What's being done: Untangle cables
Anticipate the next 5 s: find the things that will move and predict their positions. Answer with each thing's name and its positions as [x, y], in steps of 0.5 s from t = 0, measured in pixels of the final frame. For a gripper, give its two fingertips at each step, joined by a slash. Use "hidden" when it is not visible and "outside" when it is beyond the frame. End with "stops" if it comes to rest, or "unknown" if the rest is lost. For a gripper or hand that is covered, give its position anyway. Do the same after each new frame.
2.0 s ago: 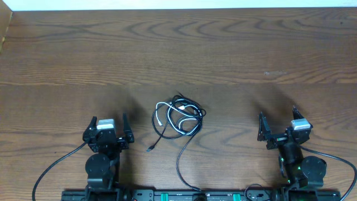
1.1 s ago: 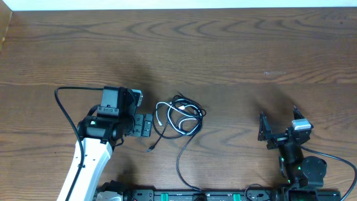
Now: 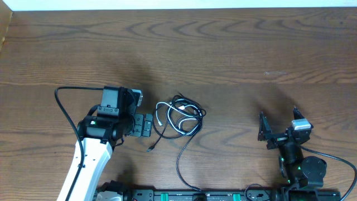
black cable: [181, 124] [181, 124] [181, 124] [181, 124] [181, 124] [181, 124] [181, 124] [181, 125] [180, 127] [178, 131] [178, 133]
white cable: [180, 116] [180, 116] [180, 116] [180, 116] [180, 116] [180, 116] [180, 116] [181, 117] [179, 120] [178, 123] [177, 125]
robot's left gripper: [125, 114]/[151, 120] [125, 114]/[151, 120] [125, 114]/[151, 120] [126, 115]/[150, 120] [125, 112]/[151, 118] [142, 91]/[167, 103] [155, 83]/[178, 96] [159, 96]/[181, 110] [158, 101]/[179, 114] [157, 109]/[177, 122] [163, 115]/[172, 121]

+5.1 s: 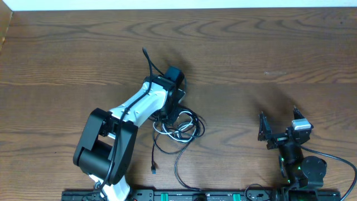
black cable: [177, 133] [179, 126] [186, 102] [187, 101] [195, 100] [201, 105] [213, 116] [216, 117] [220, 119] [222, 120] [221, 117]
white cable: [177, 126] [179, 117] [182, 90] [183, 90] [193, 91] [200, 97] [212, 109] [215, 112] [220, 116] stops
robot's left gripper: [166, 117]/[169, 118] [171, 104]/[172, 105] [170, 80]/[171, 81] [171, 79]/[172, 80] [180, 78]/[181, 78] [188, 82]/[189, 83] [203, 93]/[203, 94] [206, 95]/[206, 96] [212, 100]/[213, 101] [215, 103]/[215, 104] [212, 99]/[212, 100]
robot's right gripper: [262, 114]/[292, 110] [262, 114]/[292, 110] [262, 114]/[292, 110] [262, 114]/[292, 110] [256, 115]/[286, 106] [253, 126]/[283, 109] [242, 123]/[264, 99] [243, 124]/[258, 105] [242, 121]/[260, 102] [242, 119]/[254, 105] [247, 116]/[248, 114]

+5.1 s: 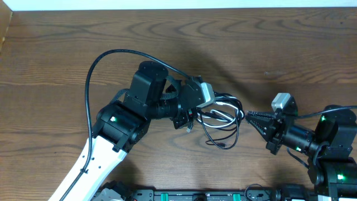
black cable: [221, 116] [223, 117] [224, 118] [223, 120] [224, 120] [220, 118] [217, 112] [218, 106] [214, 101] [206, 96] [208, 97]
white cable: [221, 114] [222, 115] [223, 116] [222, 118] [223, 118] [220, 115] [218, 112] [217, 108] [212, 103] [204, 98] [205, 101]
robot's left gripper: [212, 98]/[212, 100] [216, 101]/[216, 103] [218, 106]/[218, 107] [219, 108]/[219, 109] [219, 106]/[219, 108] [209, 91]/[209, 92] [200, 82]/[200, 83] [195, 80]/[195, 81] [186, 75]/[187, 76] [187, 76]/[188, 77] [193, 78]/[194, 79]
robot's right gripper: [246, 116]/[248, 115] [242, 122]/[249, 111] [244, 117]/[247, 112] [243, 119]/[249, 110] [246, 115]/[246, 115] [243, 122]/[243, 122] [242, 123]/[242, 123] [246, 111]/[246, 111] [257, 100]/[257, 100] [259, 99]/[266, 97] [250, 106]/[265, 97]

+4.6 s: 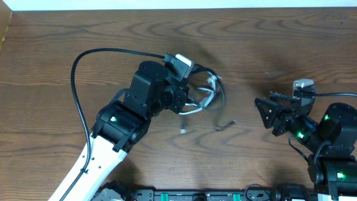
black cable: [204, 95] [208, 98] [213, 100] [215, 102] [215, 102] [215, 102] [215, 102] [215, 102] [215, 102] [217, 100] [221, 97]
white cable: [202, 97] [206, 102] [211, 107] [214, 110] [214, 110] [214, 111] [214, 111] [214, 111] [214, 110] [215, 107] [219, 104]
robot's left gripper: [186, 76]/[187, 77] [197, 80]/[198, 81] [204, 85]/[205, 86] [207, 89]/[208, 90] [208, 89]/[208, 90] [208, 89]/[208, 90] [208, 89]/[208, 90] [208, 89]/[208, 90] [208, 89]/[208, 90] [209, 86]/[210, 87] [212, 84]/[213, 85]
robot's right gripper: [256, 100]/[269, 96] [250, 107]/[265, 97] [251, 109]/[267, 98] [251, 109]/[267, 98] [250, 110]/[267, 99] [249, 108]/[265, 98] [248, 108]/[265, 98] [248, 109]/[265, 99] [248, 109]/[265, 98] [246, 111]/[264, 97] [242, 106]/[256, 91]

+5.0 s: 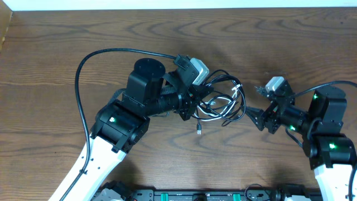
black cable: [221, 97] [221, 97] [221, 96] [227, 96] [227, 102] [223, 104] [220, 103] [218, 102] [218, 100] [227, 108] [229, 104]
white cable: [219, 104] [219, 104] [218, 104] [224, 104] [224, 111] [222, 112] [220, 111] [217, 109] [216, 107] [223, 115] [225, 109]
robot's left gripper: [212, 84]/[213, 85] [213, 85]/[213, 86] [213, 85]/[213, 86] [220, 83]/[220, 85] [221, 85]/[221, 86] [215, 78]/[216, 79] [212, 74]/[213, 75] [211, 73]/[212, 74] [210, 73]/[211, 74] [223, 90]/[224, 91] [225, 92]/[226, 94]
robot's right gripper: [242, 106]/[256, 91] [241, 101]/[254, 84] [246, 92]/[260, 76] [245, 92]/[259, 76] [239, 97]/[250, 78] [237, 101]/[248, 81] [236, 104]/[247, 83] [236, 104]/[247, 83] [236, 105]/[246, 84] [237, 101]/[246, 83] [243, 90]/[243, 90]

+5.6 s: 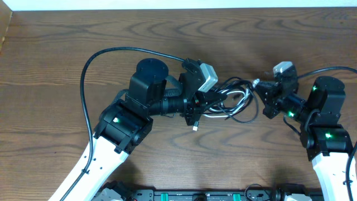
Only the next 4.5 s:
black cable: [231, 99] [233, 103] [230, 101] [220, 93] [216, 92] [214, 92] [221, 98] [226, 103] [233, 105] [233, 99]
white cable: [227, 102] [226, 108] [223, 108] [215, 100] [210, 100] [208, 100] [214, 108] [221, 112] [225, 112] [227, 111]
robot's left gripper: [226, 92]/[226, 93] [226, 92]/[226, 94] [226, 92]/[226, 94] [215, 82]/[216, 83] [208, 80]/[209, 81] [206, 78]/[207, 79] [215, 87]/[216, 88] [223, 96]/[224, 97] [228, 97]/[228, 99] [225, 89]/[232, 104]
robot's right gripper: [254, 84]/[254, 84] [258, 91]/[260, 90] [250, 94]/[270, 88] [245, 96]/[265, 88] [240, 98]/[259, 85] [238, 102]/[256, 86] [240, 98]/[258, 80] [238, 93]/[256, 76] [241, 88]/[246, 82] [247, 81]/[247, 81]

